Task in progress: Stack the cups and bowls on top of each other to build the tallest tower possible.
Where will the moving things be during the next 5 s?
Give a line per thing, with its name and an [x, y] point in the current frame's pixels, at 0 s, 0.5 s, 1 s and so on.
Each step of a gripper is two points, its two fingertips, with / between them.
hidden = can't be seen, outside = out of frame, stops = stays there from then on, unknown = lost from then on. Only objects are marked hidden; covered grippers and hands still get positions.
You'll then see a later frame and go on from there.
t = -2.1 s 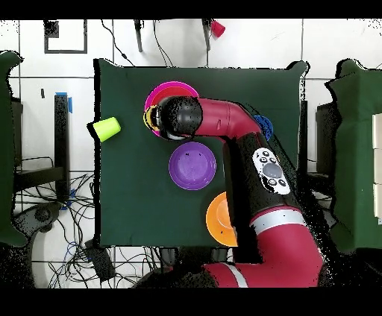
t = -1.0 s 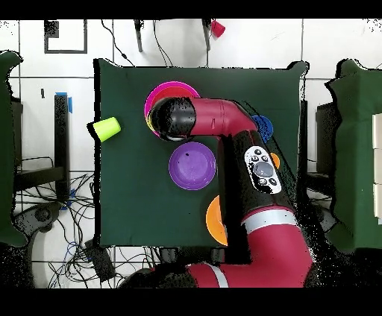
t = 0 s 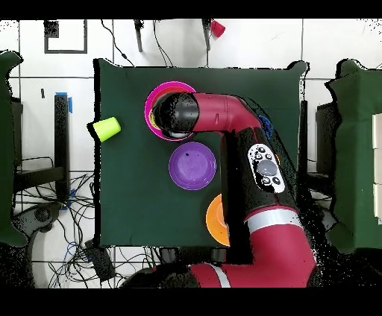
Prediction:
gripper: [174, 115]/[174, 115] [176, 115]/[176, 115] [178, 114]/[178, 114] [177, 119]/[177, 119] [177, 120]/[177, 120] [174, 120]/[180, 119] [171, 120]/[183, 119] [171, 119]/[183, 118] [174, 120]/[186, 119] [173, 119]/[187, 118] [171, 124]/[185, 123]

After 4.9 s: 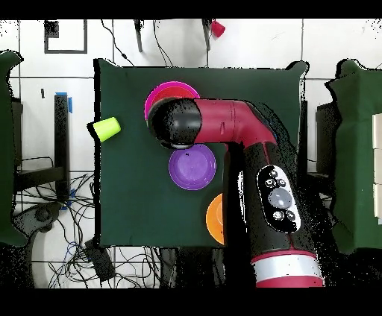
gripper: [172, 123]/[185, 122] [174, 133]/[187, 132] [176, 147]/[188, 146] [179, 169]/[192, 168] [178, 180]/[191, 179] [174, 177]/[186, 177] [172, 180]/[183, 180] [170, 183]/[182, 183] [171, 183]/[182, 182] [171, 180]/[182, 180] [171, 177]/[182, 177]

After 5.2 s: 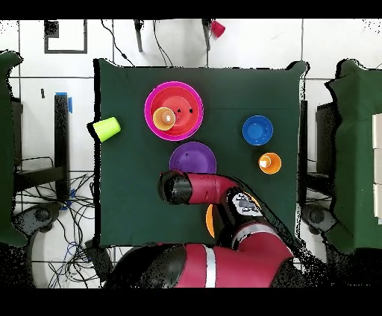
purple bowl: [193, 166] [196, 165] [198, 165] [200, 164] [204, 162] [206, 163] [204, 167] [196, 170] [190, 169] [190, 152] [190, 135]
gripper: [171, 176]/[182, 176] [173, 175]/[179, 175] [175, 171]/[179, 171] [179, 167]/[180, 167] [183, 168]/[183, 168] [183, 170]/[183, 170] [179, 173]/[179, 173] [166, 179]/[166, 179] [161, 175]/[161, 175] [159, 155]/[159, 155] [159, 138]/[159, 138]

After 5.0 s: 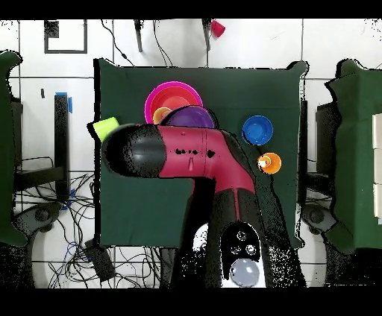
purple bowl: [190, 134] [190, 123] [186, 117] [183, 115] [180, 112] [180, 109] [181, 107] [180, 107] [177, 103] [178, 99] [182, 99]
gripper: [159, 138]/[159, 138] [161, 124]/[161, 124] [159, 117]/[159, 117] [157, 116]/[157, 116] [154, 113]/[154, 113] [154, 109]/[154, 109] [156, 105]/[156, 105] [154, 104]/[154, 104] [150, 100]/[150, 100] [151, 95]/[151, 95] [154, 97]/[154, 97]

